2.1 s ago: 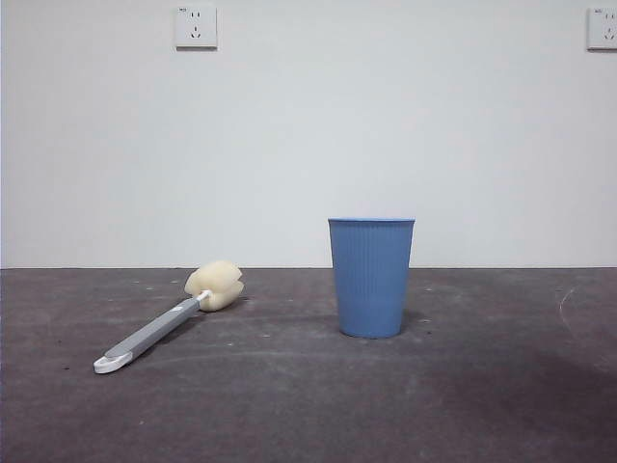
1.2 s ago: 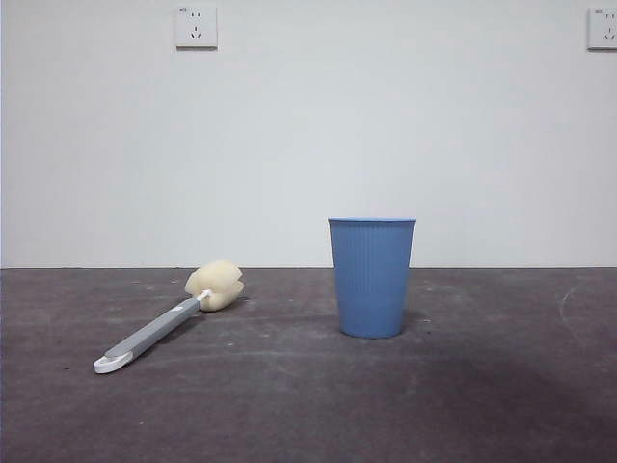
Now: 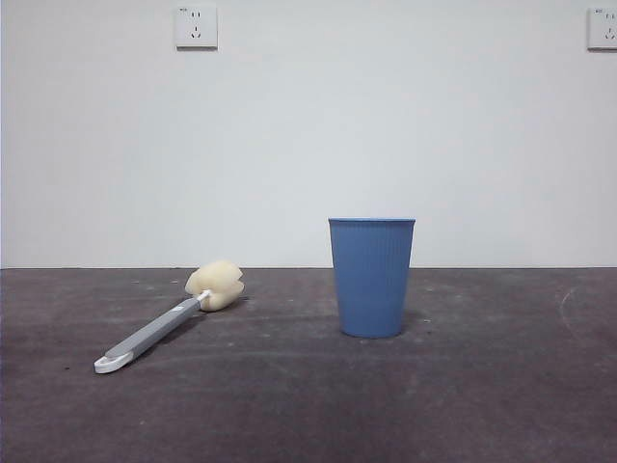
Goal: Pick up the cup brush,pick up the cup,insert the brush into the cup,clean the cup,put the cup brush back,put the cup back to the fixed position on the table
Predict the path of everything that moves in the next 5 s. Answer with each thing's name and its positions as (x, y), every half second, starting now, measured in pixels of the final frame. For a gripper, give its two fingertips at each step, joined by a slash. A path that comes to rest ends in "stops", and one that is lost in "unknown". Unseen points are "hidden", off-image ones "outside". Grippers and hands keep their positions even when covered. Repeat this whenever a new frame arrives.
sponge cup brush with grey handle: (177, 313) (177, 313) (177, 313) (177, 313) (177, 313) (180, 308) (193, 269) (183, 165) (114, 79) (102, 90) (100, 93)
left gripper: outside outside (73, 228)/(165, 209) (89, 319)/(185, 326) (87, 341)/(172, 352) (113, 342)/(149, 351) (124, 289)/(147, 300) (94, 172)/(115, 179) (0, 71)/(14, 76) outside outside
right gripper: outside outside outside outside outside outside outside (490, 47)/(555, 138) (418, 207)/(485, 254) (364, 278)/(431, 296) (343, 297)/(405, 305)

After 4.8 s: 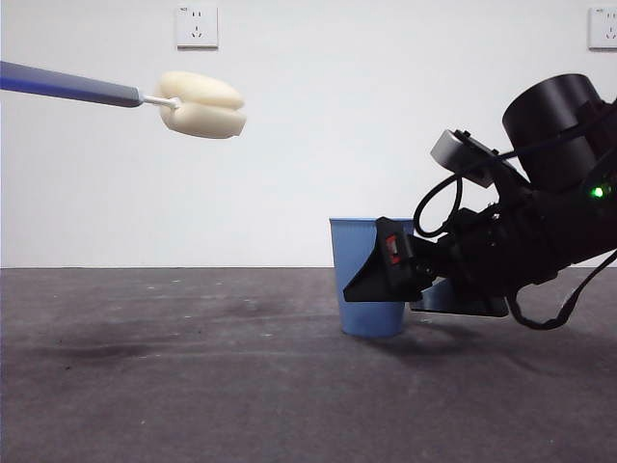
sponge cup brush with grey handle: (100, 93) (100, 93) (100, 93) (119, 100) (151, 154) (213, 166) (286, 207) (153, 184) (162, 178) (227, 223) (190, 213)
blue ribbed cup: (371, 276) (373, 272) (372, 270) (425, 252) (461, 221) (454, 207) (425, 200) (424, 201) (423, 201) (409, 201) (410, 199)
left gripper: outside outside outside outside outside (12, 144)/(21, 150) (132, 206)/(144, 214) outside outside (91, 274)/(100, 284) outside
right gripper: (345, 296)/(411, 306) (340, 297)/(398, 305) (334, 299)/(389, 305) (409, 301)/(458, 287) (484, 279)/(502, 255) (497, 265)/(486, 238) (476, 260)/(457, 230) (476, 262)/(455, 231) (475, 262)/(454, 231) (463, 264)/(442, 231) (460, 261)/(449, 231)

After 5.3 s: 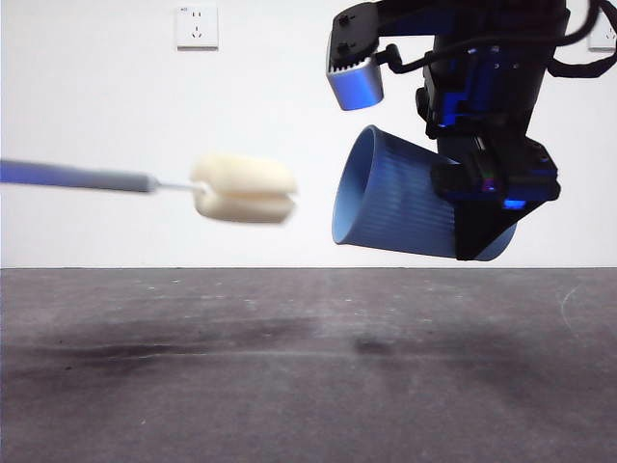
sponge cup brush with grey handle: (121, 181) (169, 137) (160, 238) (163, 309) (163, 321) stops
blue ribbed cup: (418, 197) (387, 76) (421, 0) (427, 0) (418, 0) (398, 66) (372, 221) (375, 270) (382, 281) stops
left gripper: outside (56, 161)/(80, 169) (84, 280)/(112, 287) (98, 349)/(126, 357) (84, 350)/(150, 344) (50, 276)/(165, 237) (20, 125)/(124, 49) (13, 95)/(115, 12) (11, 97)/(113, 15) (7, 101)/(109, 20) (11, 102)/(98, 23)
right gripper: (463, 258)/(461, 230) (374, 132)/(450, 108) (379, 0)/(465, 0) (382, 0)/(474, 4) (375, 0)/(464, 2) (358, 78)/(440, 76) (337, 259)/(409, 252) (340, 309)/(408, 305) (344, 323)/(416, 316) (368, 305)/(455, 304) (473, 114)/(559, 162)

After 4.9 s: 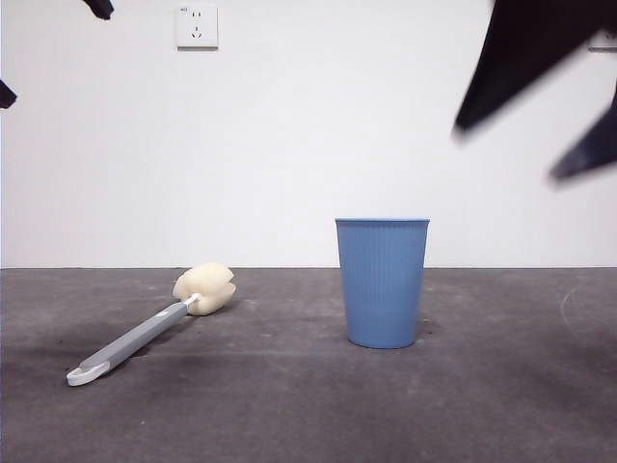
left gripper: (12, 102)/(107, 17) (9, 101)/(65, 43) (2, 105)/(32, 73) (0, 106)/(27, 80) (0, 96)/(40, 73) outside outside outside outside outside outside
right gripper: (459, 131)/(552, 176) (526, 48)/(584, 106) (567, 41)/(612, 92) (573, 50)/(615, 96) stops

